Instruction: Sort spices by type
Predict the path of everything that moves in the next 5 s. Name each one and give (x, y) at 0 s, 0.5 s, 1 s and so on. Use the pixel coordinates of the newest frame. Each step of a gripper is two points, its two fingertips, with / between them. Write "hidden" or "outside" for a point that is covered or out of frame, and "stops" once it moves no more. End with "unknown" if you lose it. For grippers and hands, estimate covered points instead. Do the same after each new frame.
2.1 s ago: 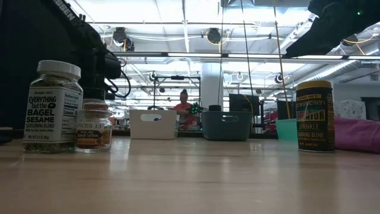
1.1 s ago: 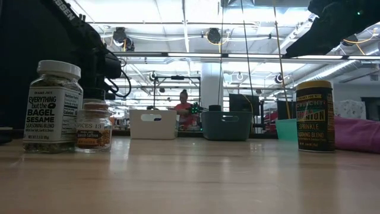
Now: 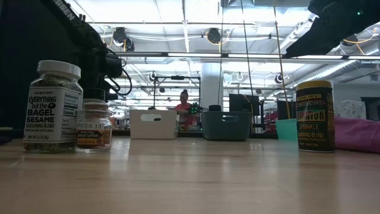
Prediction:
robot's left gripper: (81, 123)/(93, 124) (80, 123)/(91, 124) (79, 123)/(91, 125) (77, 123)/(93, 125) (77, 120)/(93, 122) (89, 102)/(103, 104) (138, 52)/(148, 42) (168, 22)/(178, 10) (163, 19)/(174, 15) (157, 27)/(166, 29) (153, 15)/(158, 16)
robot's right gripper: (287, 51)/(286, 55) (287, 51)/(286, 55) (287, 51)/(286, 55) (287, 51)/(286, 55) (287, 51)/(286, 55) (286, 50)/(286, 54) (284, 47)/(283, 53) (270, 36)/(268, 43) (272, 31)/(273, 39) (347, 24)/(365, 29) (321, 43)/(336, 49)

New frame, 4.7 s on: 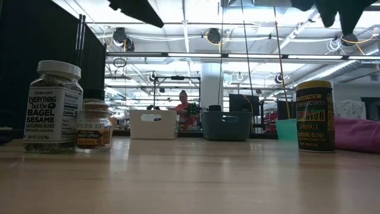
dark seasoning can with yellow lid: (315, 117) (315, 117) (315, 117) (315, 117) (315, 117) (315, 117) (314, 114) (265, 64) (268, 67) (287, 89) (293, 99)
robot's left gripper: (157, 24)/(164, 28) (141, 6)/(146, 4) (122, 8)/(127, 8) (115, 11)/(120, 8) (115, 11)/(120, 9) (115, 11)/(120, 9) (114, 11)/(121, 8) (114, 11)/(121, 8) (115, 11)/(121, 8) (116, 12)/(122, 12) (117, 14)/(124, 15)
robot's right gripper: (330, 30)/(347, 36) (311, 50)/(328, 56) (298, 54)/(317, 61) (295, 67)/(316, 74) (299, 82)/(323, 88) (302, 98)/(325, 104) (304, 98)/(321, 102) (252, 39)/(267, 49) (265, 56)/(277, 59) (281, 83)/(293, 83) (288, 91)/(300, 90)

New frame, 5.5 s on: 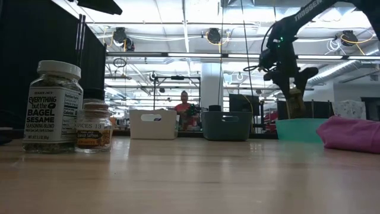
dark seasoning can with yellow lid: (296, 105) (292, 119) (290, 121) stops
robot's left gripper: (117, 14)/(123, 15) (117, 15)/(123, 15) (117, 15)/(123, 15) (117, 15)/(123, 15) (117, 14)/(123, 15) (119, 16)/(125, 17) (130, 11)/(129, 3) (155, 3)/outside (156, 5)/outside (124, 19)/outside (62, 34)/outside
robot's right gripper: (290, 99)/(300, 98) (286, 111)/(296, 111) (284, 112)/(294, 113) (283, 112)/(295, 113) (282, 111)/(294, 111) (274, 80)/(285, 81) (242, 23)/(244, 37) outside/(245, 4) outside/(241, 5) outside/(239, 6) outside/(237, 11)

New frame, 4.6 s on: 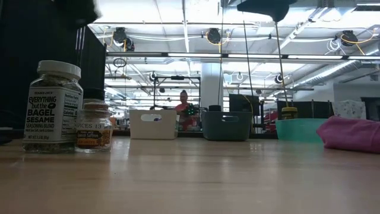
bagel sesame seasoning jar with white lid: (54, 107) (54, 107) (54, 107) (54, 107) (55, 107) (56, 107) (55, 61) (100, 71) (146, 81) (154, 95) (152, 110)
robot's left gripper: (101, 23)/outside (66, 35)/outside (79, 55)/(47, 40) (86, 55)/(58, 41) (79, 89)/(50, 87) (78, 94)/(53, 92) (83, 52)/(59, 39) (157, 18)/(161, 14) (149, 72)/(159, 69) (150, 99)/(161, 98) (146, 107)/(157, 107)
robot's right gripper: outside/(239, 7) outside/(237, 11) (237, 2)/(237, 15) (238, 4)/(238, 17) (238, 5)/(238, 19) (238, 5)/(238, 19) (239, 9)/(240, 23) (239, 10)/(240, 23) (240, 14)/(241, 27) stops

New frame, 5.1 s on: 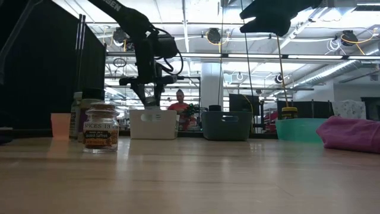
bagel sesame seasoning jar with white lid: (152, 113) (150, 117) (151, 120) stops
robot's left gripper: (145, 107)/(156, 107) (142, 110)/(153, 110) (143, 112)/(157, 113) (145, 95)/(157, 96) (150, 103)/(151, 103) (151, 105)/(151, 105) (154, 113)/(154, 113) (157, 107)/(157, 107) (170, 66)/(170, 66) (124, 44)/(124, 44) (111, 48)/(110, 47)
robot's right gripper: (240, 17)/(241, 29) (241, 18)/(241, 30) (241, 20)/(242, 32) (242, 21)/(243, 33) (244, 26)/(245, 37) (244, 27)/(245, 39) (245, 28)/(246, 39) (245, 29)/(246, 40) (249, 38)/(251, 48) (251, 57)/(258, 63) (245, 39)/(250, 48)

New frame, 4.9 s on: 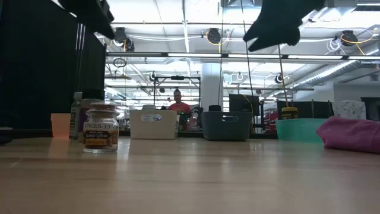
purple-label spice jar with black lid: (92, 117) (92, 117) (92, 117) (92, 117) (92, 117) (92, 117) (95, 117) (94, 116) (93, 116) (93, 116) (100, 114)
robot's left gripper: (117, 42)/(116, 41) (96, 61)/(95, 61) (102, 66)/(100, 65) (100, 75)/(96, 73) (103, 88)/(95, 84) (101, 88)/(92, 83) (104, 96)/(95, 94) (104, 91)/(93, 88) (104, 95)/(93, 94) (106, 101)/(96, 101) (113, 96)/(106, 96)

